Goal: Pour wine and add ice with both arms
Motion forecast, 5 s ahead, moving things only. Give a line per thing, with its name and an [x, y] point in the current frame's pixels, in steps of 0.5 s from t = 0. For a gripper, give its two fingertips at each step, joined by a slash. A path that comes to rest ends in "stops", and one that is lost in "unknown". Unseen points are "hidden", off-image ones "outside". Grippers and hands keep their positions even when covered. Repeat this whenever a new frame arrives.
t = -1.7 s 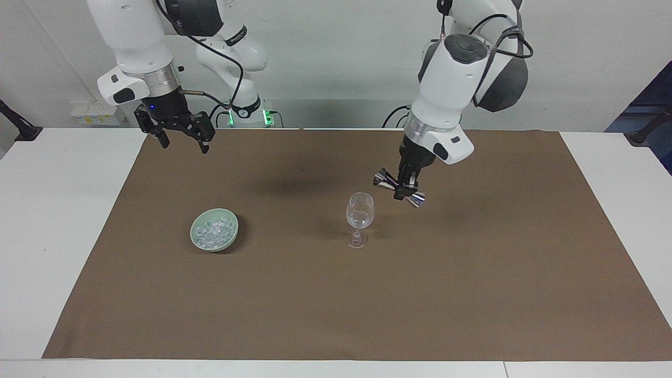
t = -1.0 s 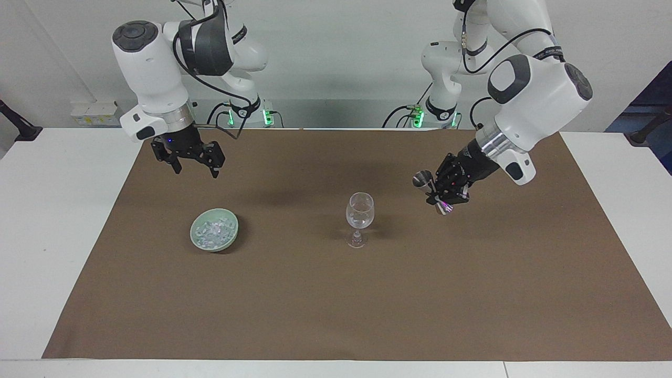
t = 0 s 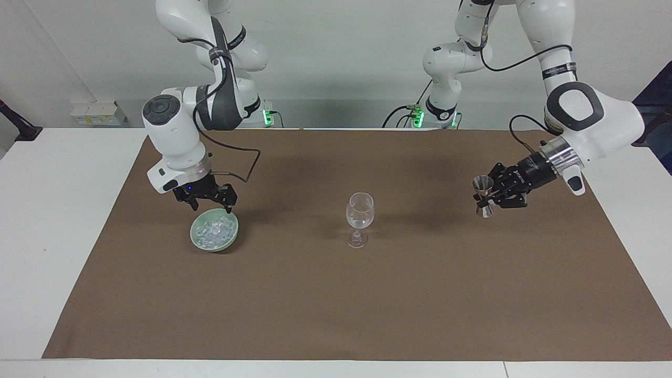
metal jigger: [484, 196] [494, 203] [499, 210] [499, 215] [500, 216] [494, 218] stops
clear ice cube: [212, 230] [212, 230] [212, 230] [212, 230] [212, 230] [212, 230] [212, 230] [201, 224] [194, 199] [197, 190] [218, 184]
robot's left gripper: [479, 206]/[476, 200] [496, 216]/[492, 209] [496, 221]/[491, 214] [496, 223]/[491, 217] [498, 224]/[493, 219] [493, 227]/[487, 221] [487, 230]/[482, 225] stops
robot's right gripper: [197, 208]/[228, 210] [196, 214]/[226, 217] [196, 220]/[227, 222] [196, 228]/[226, 229] [203, 230]/[223, 231] [205, 230]/[223, 231] [210, 232]/[217, 232] [198, 228]/[206, 229] [189, 201]/[199, 202] [194, 188]/[203, 189] [206, 188]/[215, 189]

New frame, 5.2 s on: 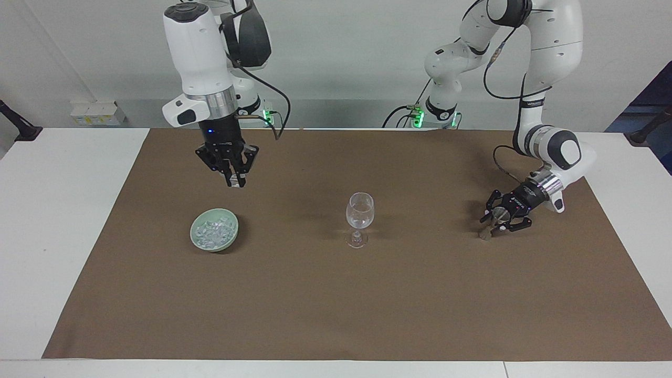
clear ice cube: [235, 182] [298, 178] [340, 173] [349, 179] [363, 191] [364, 195] [363, 198] [363, 199] [361, 210] [360, 219] [360, 219]
robot's left gripper: [492, 233]/[482, 223] [500, 236]/[479, 215] [503, 229]/[485, 209] [514, 218]/[500, 198] [529, 202]/[524, 185] [534, 189]/[544, 178] [512, 179]/[537, 172] [507, 169]/[538, 169] [513, 143]/[550, 144] [507, 142]/[543, 144] [506, 144]/[541, 145]
robot's right gripper: [231, 184]/[240, 185] [296, 181]/[305, 181] [335, 177]/[344, 177] [344, 183]/[353, 182] [361, 194]/[370, 193] [360, 202]/[369, 201] [360, 202]/[368, 201] [359, 203]/[368, 203] [358, 204]/[369, 203] [359, 201]/[371, 200] [328, 185]/[361, 186]

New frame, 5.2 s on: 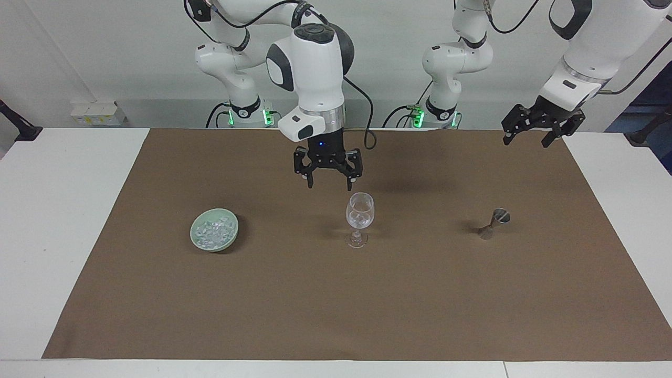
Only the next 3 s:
robot's right gripper: [313, 186]/[349, 188] [273, 176]/[307, 184] [229, 142]/[262, 152] [197, 131]/[233, 138] [186, 135]/[222, 141] [182, 136]/[220, 140] unknown

